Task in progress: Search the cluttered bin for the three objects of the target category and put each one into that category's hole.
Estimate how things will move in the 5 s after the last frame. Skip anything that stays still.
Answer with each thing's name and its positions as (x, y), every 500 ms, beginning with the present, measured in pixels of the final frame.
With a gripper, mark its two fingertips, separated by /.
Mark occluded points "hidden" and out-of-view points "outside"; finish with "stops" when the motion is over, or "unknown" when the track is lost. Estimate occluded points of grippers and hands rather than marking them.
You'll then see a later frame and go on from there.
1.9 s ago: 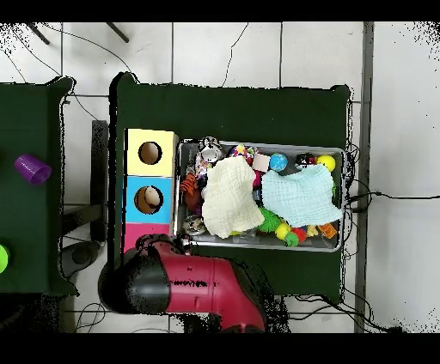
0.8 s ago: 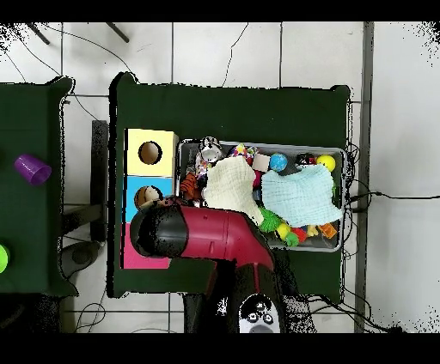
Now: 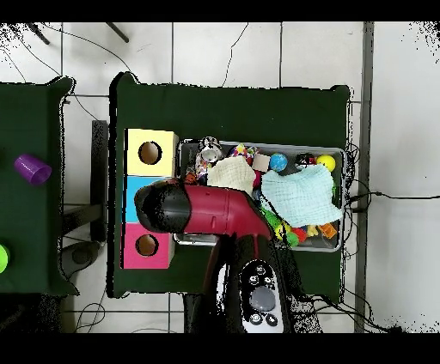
gripper: (177, 188)/(192, 187) (179, 179)/(194, 178) (183, 171)/(197, 170) (184, 167)/(198, 166) (185, 168)/(199, 168) (191, 167)/(205, 166) (200, 166)/(214, 166) (196, 169)/(210, 167) (182, 173)/(196, 170) (181, 170)/(195, 168) (185, 172)/(198, 169)

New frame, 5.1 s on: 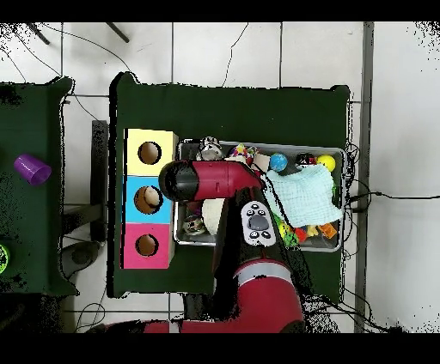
grey and white plush animal: (210, 150) (212, 149) (212, 149) (212, 149) (212, 149) (214, 149) (214, 150) (214, 150) (213, 150) (210, 154) (201, 156)
gripper: (187, 173)/(200, 170) (191, 172)/(204, 170) (186, 171)/(199, 169) (185, 170)/(198, 167) (186, 163)/(199, 160) (189, 156)/(201, 153) (191, 160)/(203, 157) (191, 162)/(203, 159) (193, 165)/(205, 162) (193, 173)/(206, 170) (191, 182)/(203, 178)

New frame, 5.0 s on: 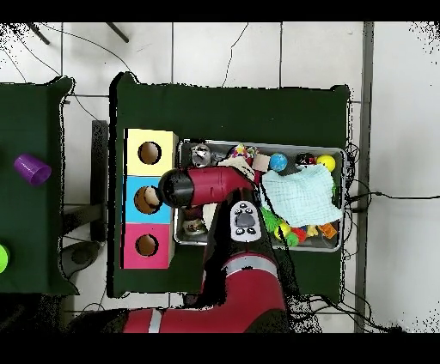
gripper: (191, 182)/(203, 178) (190, 184)/(203, 181) (190, 183)/(202, 181) (188, 186)/(200, 183) (187, 192)/(199, 189) (185, 200)/(198, 197) (183, 196)/(188, 195) (185, 194)/(185, 194) (184, 195)/(184, 195) (178, 200)/(178, 200) (167, 203)/(167, 203)

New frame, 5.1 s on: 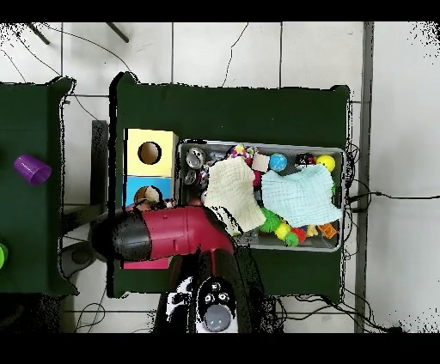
gripper: (164, 204)/(164, 204) (147, 207)/(147, 207) (144, 211)/(144, 211) (149, 232)/(149, 232) (153, 242)/(153, 242) (153, 245)/(153, 245) (147, 250)/(147, 250) (145, 253)/(145, 253) (147, 250)/(147, 250) (149, 245)/(149, 245) (152, 240)/(152, 240)

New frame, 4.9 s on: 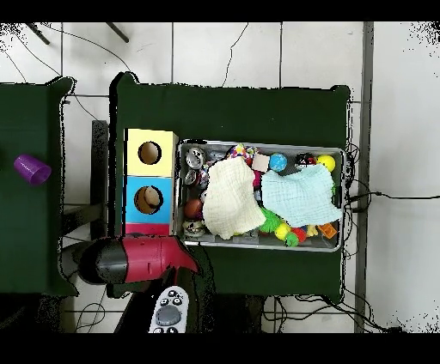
gripper: (152, 240)/(152, 240) (154, 238)/(154, 238) (155, 237)/(155, 237) (157, 233)/(157, 233) (157, 233)/(157, 233) stops

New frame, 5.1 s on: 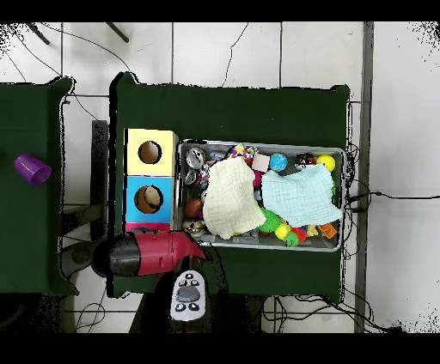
gripper: (153, 234)/(153, 234) (150, 235)/(150, 235) (150, 235)/(150, 235) (141, 239)/(155, 235) (140, 234)/(154, 231) (139, 225)/(153, 222) (154, 211)/(169, 209) (187, 194)/(201, 193) (208, 185)/(223, 186) (216, 181)/(230, 181) (224, 179)/(238, 178)

